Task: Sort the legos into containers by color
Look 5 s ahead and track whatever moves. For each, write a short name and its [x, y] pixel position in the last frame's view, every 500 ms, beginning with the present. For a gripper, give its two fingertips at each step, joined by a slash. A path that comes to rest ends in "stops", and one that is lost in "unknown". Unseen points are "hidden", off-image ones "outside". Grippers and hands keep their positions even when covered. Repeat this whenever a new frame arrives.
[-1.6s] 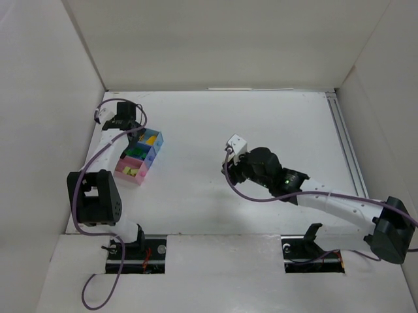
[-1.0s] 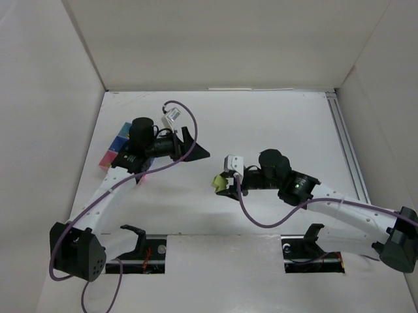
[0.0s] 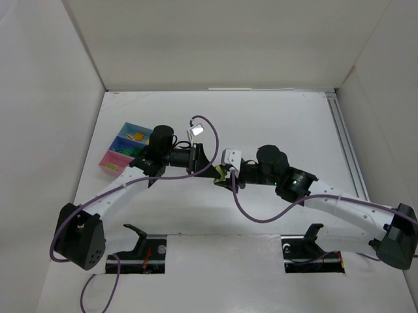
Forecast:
lime green lego brick: [217, 173] [209, 164] [200, 154] [192, 145] hidden hidden hidden hidden hidden hidden hidden
robot's left gripper: [218, 174]/[220, 175] [218, 170]/[220, 171] [206, 160]/[209, 160] [178, 146]/[185, 143] [123, 158]/[127, 152] [122, 159]/[126, 152] [124, 158]/[128, 151] [124, 158]/[128, 151] [123, 158]/[128, 152] [123, 160]/[127, 153] [123, 166]/[129, 157]
robot's right gripper: [214, 183]/[216, 168] [214, 180]/[217, 166] [222, 182]/[226, 170] [225, 181]/[230, 170] [226, 174]/[234, 164] [229, 171]/[237, 161] [230, 170]/[238, 161] [231, 166]/[239, 158] stops

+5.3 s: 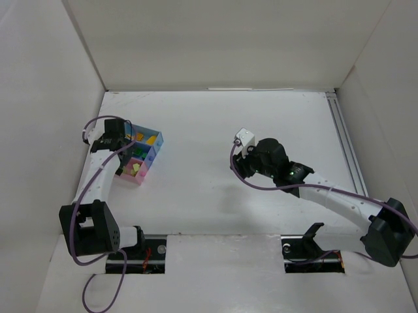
lime green lego brick: hidden hidden hidden [228, 165] [228, 165] [227, 164] [226, 166] [223, 162] [224, 155] [199, 139] hidden
robot's left gripper: [120, 168]/[130, 153] [118, 169]/[132, 148] [126, 160]/[143, 142] [201, 152]/[216, 151] [221, 162]/[228, 163] [220, 161]/[227, 161] [218, 154]/[227, 155] [222, 159]/[230, 160] [225, 157]/[228, 157] [203, 140]/[208, 139] [119, 157]/[123, 151]
robot's right gripper: [230, 166]/[238, 158] [231, 166]/[238, 157] [227, 169]/[234, 160] [220, 171]/[225, 159] [221, 172]/[224, 158] [220, 171]/[223, 157] [221, 173]/[224, 160] [216, 169]/[219, 156] [217, 160]/[222, 148] [221, 163]/[235, 142] [234, 166]/[251, 152]

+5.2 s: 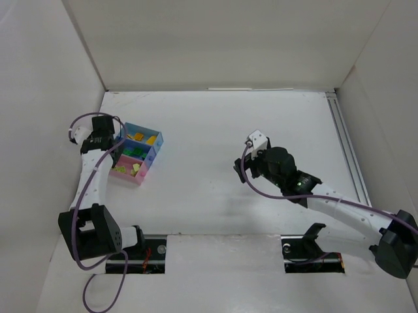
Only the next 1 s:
robot's left gripper: [113, 161]/[116, 154] [108, 166]/[116, 149] [125, 153]/[142, 133]
robot's right gripper: [234, 166]/[252, 152] [235, 166]/[253, 153] [240, 160]/[260, 150]

